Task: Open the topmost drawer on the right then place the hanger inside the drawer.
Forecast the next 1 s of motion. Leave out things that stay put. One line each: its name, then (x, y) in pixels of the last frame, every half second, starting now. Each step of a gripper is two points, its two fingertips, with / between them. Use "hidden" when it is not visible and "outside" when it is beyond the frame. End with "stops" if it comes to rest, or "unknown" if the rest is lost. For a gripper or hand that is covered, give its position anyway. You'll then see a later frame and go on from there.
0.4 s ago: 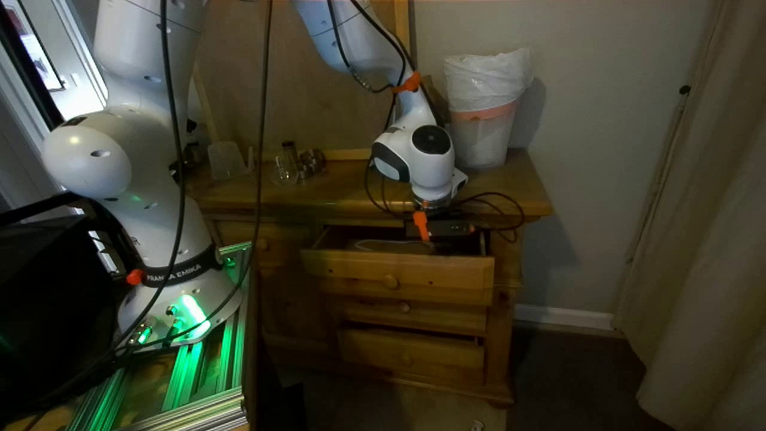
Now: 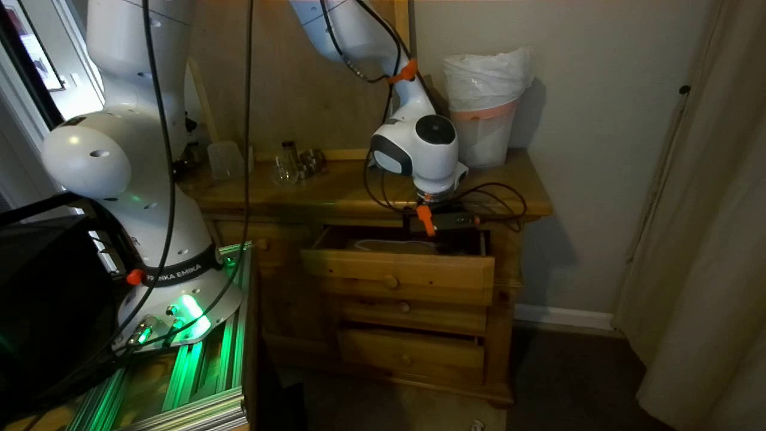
gripper: (448, 230)/(416, 233) (439, 220)/(405, 225) (432, 212)/(396, 217)

